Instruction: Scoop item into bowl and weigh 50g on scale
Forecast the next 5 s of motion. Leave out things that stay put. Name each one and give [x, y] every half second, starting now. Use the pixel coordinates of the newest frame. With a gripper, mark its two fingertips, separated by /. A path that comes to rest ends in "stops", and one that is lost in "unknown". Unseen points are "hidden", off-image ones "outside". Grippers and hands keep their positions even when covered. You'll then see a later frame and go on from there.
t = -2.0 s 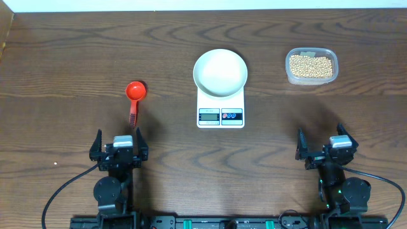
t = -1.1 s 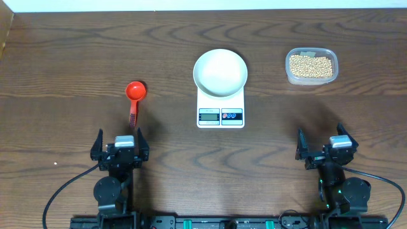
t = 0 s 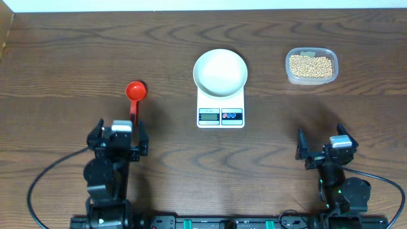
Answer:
red measuring scoop: [135, 99] [135, 99] [135, 99] [135, 99] [135, 99] [135, 98] [134, 91] [142, 81] [163, 66] [180, 55] [182, 54]
robot's left gripper: [105, 119]/[139, 122] [112, 89]/[145, 95] [115, 82]/[143, 83] [112, 79]/[137, 80] [114, 84]/[135, 85] [120, 89]/[133, 89] [127, 89]/[128, 88] [121, 58]/[122, 58] [151, 52]/[151, 51] [174, 56]/[175, 55] [176, 57]/[176, 56]

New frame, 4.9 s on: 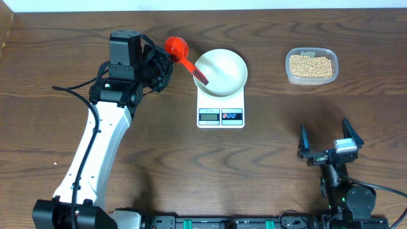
red measuring scoop: [182, 55] [181, 50] [180, 39] [194, 39] [210, 48] [217, 57] [219, 66] [219, 69] [219, 70] [219, 71] [237, 61]
robot's left gripper: [176, 57]/[176, 56] [176, 54]/[176, 53] [176, 43]/[176, 42] [183, 41]/[183, 40] [205, 55]/[205, 54] [212, 64]/[212, 63] [212, 71]/[213, 70] [212, 74]/[212, 73] [212, 74]/[212, 73] [212, 79]/[213, 69] [207, 85]/[213, 60]
robot's right gripper: [302, 126]/[340, 119] [290, 121]/[328, 103] [271, 75]/[293, 48] [259, 67]/[269, 47] [241, 58]/[248, 54] [226, 66]/[232, 65] [227, 72]/[231, 72] [223, 77]/[226, 77] [225, 78]/[227, 78] [227, 77]/[227, 77] [245, 67]/[245, 67]

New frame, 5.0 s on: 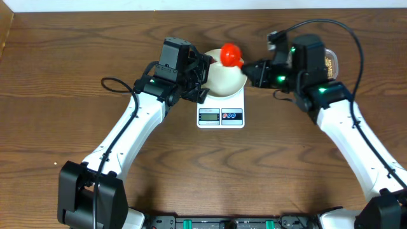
red measuring scoop: [237, 61] [268, 59] [290, 59] [301, 61] [303, 66] stops
robot's left gripper: [207, 85]/[213, 60] [194, 73]/[213, 67] [208, 81]/[214, 82] [224, 116]/[225, 116] [219, 118]/[220, 118] [220, 117]/[221, 117] [224, 114]/[225, 114] stops
robot's right gripper: [245, 67]/[245, 67] [281, 64]/[281, 64] [295, 64]/[295, 64] [306, 69]/[306, 69] [308, 71]/[308, 71] stops

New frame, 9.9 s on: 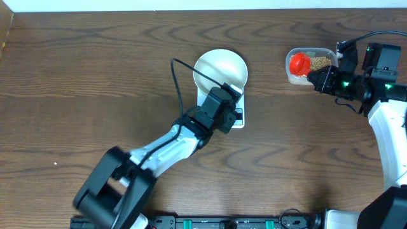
red measuring scoop: [305, 69] [306, 68] [309, 60] [310, 58] [309, 61] [308, 63] [308, 65] [306, 69] [306, 70] [307, 71] [310, 72]
robot's left gripper: [230, 106]/[231, 106] [231, 91]/[232, 92] [184, 65]/[185, 65] [168, 68]/[169, 68] [181, 110]/[182, 110] [187, 113]/[188, 113] [181, 109]/[199, 123] stops
robot's right gripper: [309, 75]/[309, 75] [309, 74]/[309, 74] [313, 64]/[313, 64] [313, 65]/[313, 65] [313, 67]/[313, 67] [313, 67]/[313, 67] [312, 69]/[312, 69] [310, 76]/[310, 76] [310, 76]/[310, 76] [311, 76]/[311, 76] [314, 77]/[314, 77]

